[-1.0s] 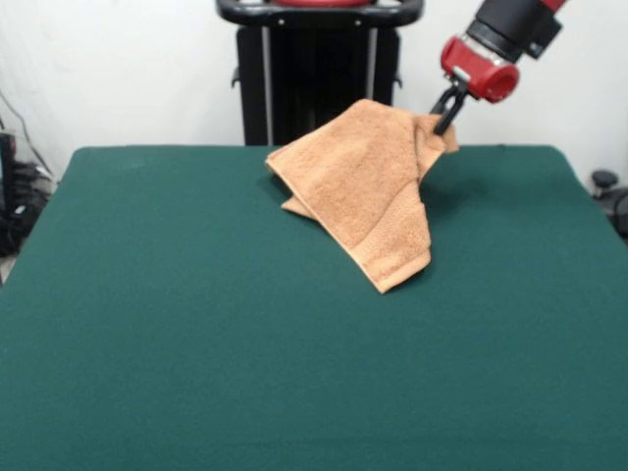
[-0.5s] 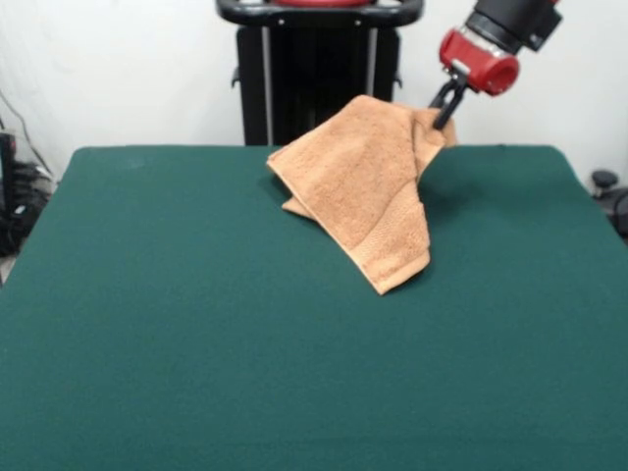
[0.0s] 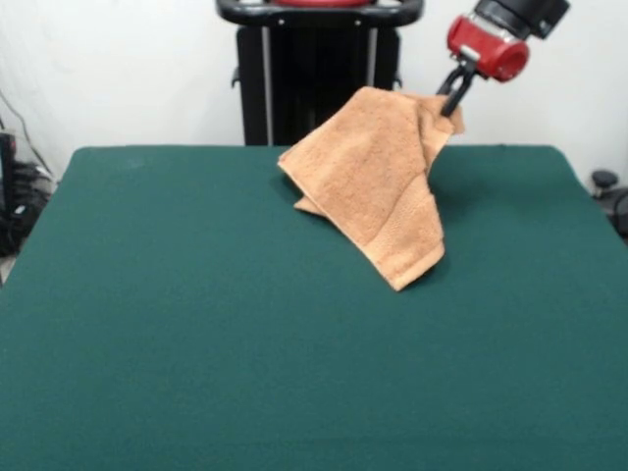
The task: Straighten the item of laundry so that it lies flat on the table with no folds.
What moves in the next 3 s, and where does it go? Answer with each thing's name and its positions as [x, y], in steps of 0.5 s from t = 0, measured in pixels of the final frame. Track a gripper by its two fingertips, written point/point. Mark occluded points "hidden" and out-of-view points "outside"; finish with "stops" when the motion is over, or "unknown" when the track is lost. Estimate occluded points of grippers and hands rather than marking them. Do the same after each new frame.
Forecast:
orange towel: [373, 174] [403, 157] [436, 159] [447, 165] [353, 171] [257, 192] [238, 189]
gripper: [439, 112]/[438, 111] [461, 93]/[460, 92] [502, 94]/[501, 93] [509, 102]/[508, 101] [359, 104]/[359, 103] [207, 95]/[207, 94] [163, 106]/[162, 105]

